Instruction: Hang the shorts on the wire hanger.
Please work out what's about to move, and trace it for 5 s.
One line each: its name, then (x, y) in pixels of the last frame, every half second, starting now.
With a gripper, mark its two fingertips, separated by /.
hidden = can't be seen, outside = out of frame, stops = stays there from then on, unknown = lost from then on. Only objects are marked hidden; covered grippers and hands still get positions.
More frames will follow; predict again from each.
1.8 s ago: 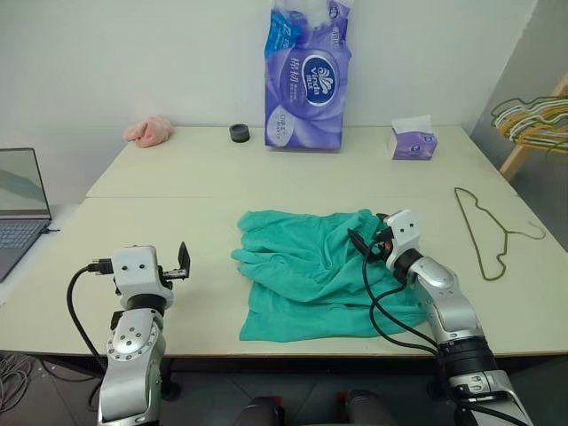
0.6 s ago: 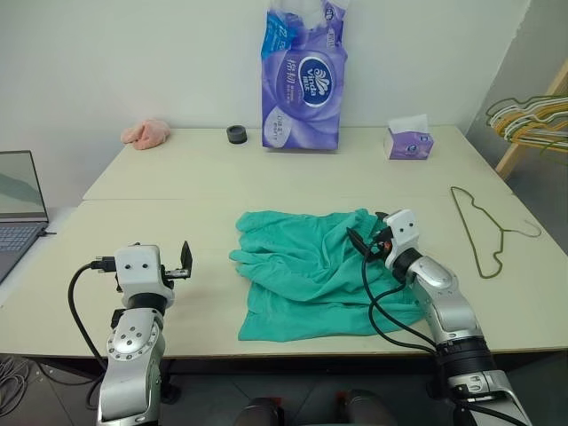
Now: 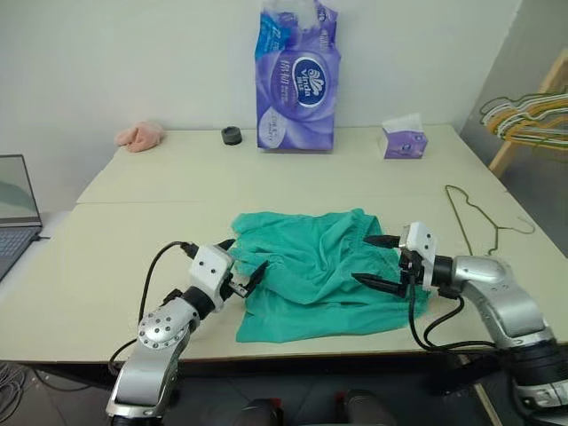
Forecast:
teal green shorts: (322, 277) (319, 278) (314, 278) (312, 277) (310, 274) (303, 273) (300, 255) (307, 211) (309, 178) (296, 187) (289, 192)
olive green wire hanger: (481, 231) (477, 229) (472, 225) (470, 224) (468, 223) (466, 222) (460, 219) (443, 210) (429, 202) (436, 206) (439, 209)
left gripper: (236, 240)/(268, 261) (252, 269)/(274, 302) (261, 292)/(277, 325) (264, 312)/(270, 327) (263, 307)/(264, 311) (240, 317)/(241, 321) (222, 299)/(223, 303) (212, 231)/(212, 233) (223, 203)/(223, 206) (255, 204)/(276, 219) (275, 208)/(307, 229)
right gripper: (363, 240)/(351, 275) (383, 272)/(385, 312) (388, 282)/(395, 325) (389, 284)/(397, 328) (382, 284)/(392, 319) (387, 281)/(390, 300) (378, 243)/(375, 256) (354, 192)/(353, 203) (335, 171)/(336, 178) (304, 156)/(313, 167) (288, 147)/(300, 160)

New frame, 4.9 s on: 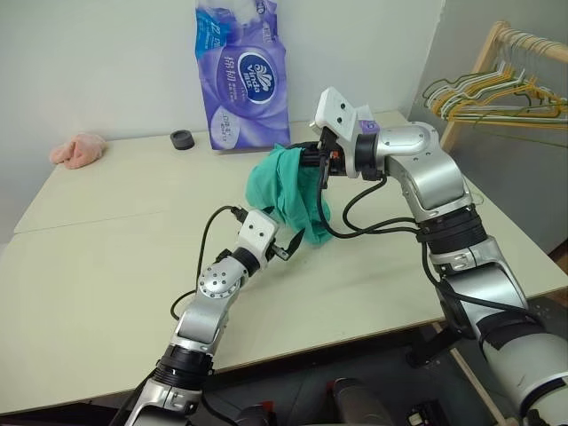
teal green shorts: (288, 192) (291, 191) (294, 193) (295, 196) (291, 196) (271, 204) (261, 205) (264, 199) (281, 228) (280, 208) (276, 224)
left gripper: (274, 207)/(305, 228) (280, 212)/(312, 230) (289, 215)/(321, 232) (299, 218)/(326, 234) (296, 225)/(307, 233) (240, 212)/(242, 216) (187, 177)/(192, 185) (160, 137)/(170, 148) (177, 203)/(186, 214) (209, 161)/(214, 168) (209, 209)/(213, 215)
right gripper: (287, 147)/(299, 161) (293, 146)/(305, 159) (295, 149)/(308, 161) (294, 155)/(308, 166) (294, 154)/(308, 166) (320, 188)/(322, 199) (341, 191)/(334, 204) (350, 157)/(338, 175) (357, 186)/(345, 203) (337, 156)/(332, 166) (338, 189)/(334, 199)

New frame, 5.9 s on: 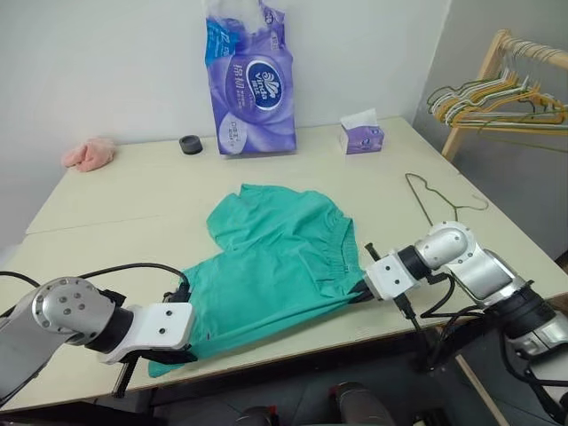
teal green shorts: (272, 276) (273, 280) (274, 304) (274, 304) (265, 308) (263, 310) (264, 310) (261, 310) stops
olive green wire hanger: (442, 212) (444, 212) (444, 212) (450, 214) (431, 209) (431, 206) (412, 195) (336, 204) (279, 235) (271, 236) (271, 236)
left gripper: (195, 353)/(198, 359) (193, 362)/(199, 369) (213, 338)/(204, 394) (249, 229)/(266, 267) (262, 222)/(276, 261) (265, 226)/(276, 267) (246, 200)/(262, 238) (217, 182)/(237, 212) (221, 227)/(233, 254) (235, 266)/(241, 290) (243, 275)/(246, 282)
right gripper: (353, 288)/(348, 302) (357, 304)/(352, 323) (340, 291)/(368, 343) (381, 189)/(374, 215) (424, 217)/(451, 218) (435, 226)/(454, 223) (422, 220)/(425, 222) (371, 216)/(373, 219) (332, 225)/(333, 229) (324, 223)/(326, 227) (320, 220)/(326, 232)

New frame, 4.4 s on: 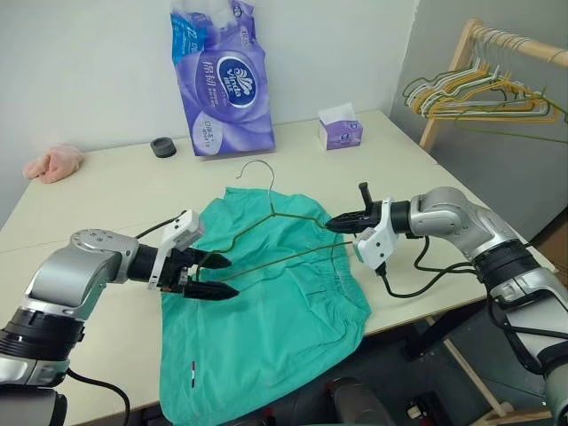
olive green wire hanger: (271, 236) (271, 236) (275, 237) (285, 235) (291, 235) (291, 234) (310, 226) (385, 246) (405, 249) (404, 256) (395, 256)
left gripper: (233, 264)/(240, 293) (242, 275)/(246, 282) (245, 274)/(249, 280) (246, 269)/(249, 276) (247, 264)/(250, 272) (247, 251)/(250, 267) (216, 225)/(226, 245) (213, 245)/(226, 276) (211, 241)/(224, 273) (202, 231)/(215, 262) (204, 232)/(216, 264)
right gripper: (325, 224)/(327, 227) (321, 221)/(325, 229) (317, 219)/(328, 245) (326, 230)/(334, 259) (333, 247)/(336, 265) (333, 256)/(333, 265) (349, 264)/(349, 268) (410, 293)/(409, 296) (425, 296)/(424, 299) (425, 305)/(424, 309) (415, 305)/(414, 309)

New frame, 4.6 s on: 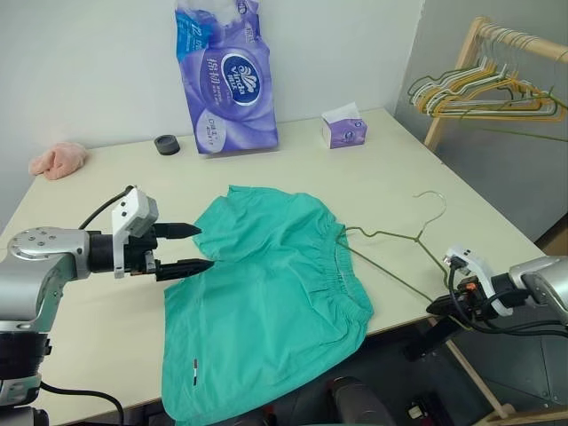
teal green shorts: (260, 308) (261, 308) (261, 308) (260, 306) (261, 299) (261, 294) (258, 300) (256, 305) (256, 307) (254, 306) (249, 304)
olive green wire hanger: (406, 257) (392, 256) (379, 254) (360, 248) (342, 223) (323, 205) (315, 212) (308, 218) (311, 221) (305, 215) (293, 202)
left gripper: (202, 231)/(215, 263) (205, 232)/(217, 264) (207, 234)/(219, 265) (212, 227)/(224, 260) (229, 192)/(241, 227) (252, 165)/(260, 205) (255, 202)/(261, 225) (257, 240)/(263, 245) (260, 245)/(266, 250) (255, 243)/(260, 247) (246, 236)/(250, 240)
right gripper: (427, 307)/(426, 311) (412, 305)/(411, 309) (397, 303)/(396, 307) (377, 295)/(376, 299) (365, 270)/(364, 274) (354, 248)/(353, 253) (352, 247)/(351, 252) (350, 245)/(349, 250) (353, 246)/(354, 255) (355, 255)/(352, 276) (359, 270)/(348, 304)

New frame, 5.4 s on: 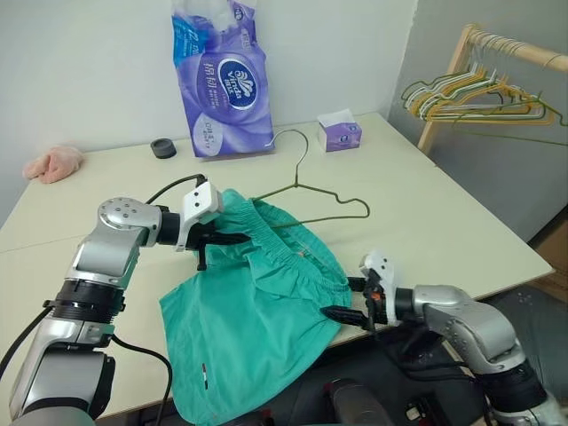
teal green shorts: (249, 304) (258, 297) (275, 296) (288, 301) (295, 302) (309, 291) (322, 280) (325, 283) (323, 284) stops
olive green wire hanger: (295, 200) (288, 186) (289, 194) (286, 222) (281, 234) (299, 234) (309, 234) (310, 236) (310, 240) (310, 244) (308, 237)
left gripper: (247, 235)/(251, 239) (239, 229)/(244, 233) (235, 236)/(240, 240) (228, 251)/(233, 256) (218, 256)/(223, 259) (239, 257)/(243, 261) (253, 261)/(258, 264) (260, 266)/(265, 269) (259, 269)/(264, 272) (258, 271)/(264, 274) (234, 252)/(254, 271)
right gripper: (336, 281)/(319, 310) (340, 272)/(334, 279) (355, 259)/(352, 262) (367, 261)/(364, 264) (377, 257)/(374, 261) (355, 223)/(350, 233) (341, 218)/(338, 241) (350, 209)/(346, 245) (348, 227)/(344, 250) (347, 241)/(345, 250) (346, 241)/(342, 250)

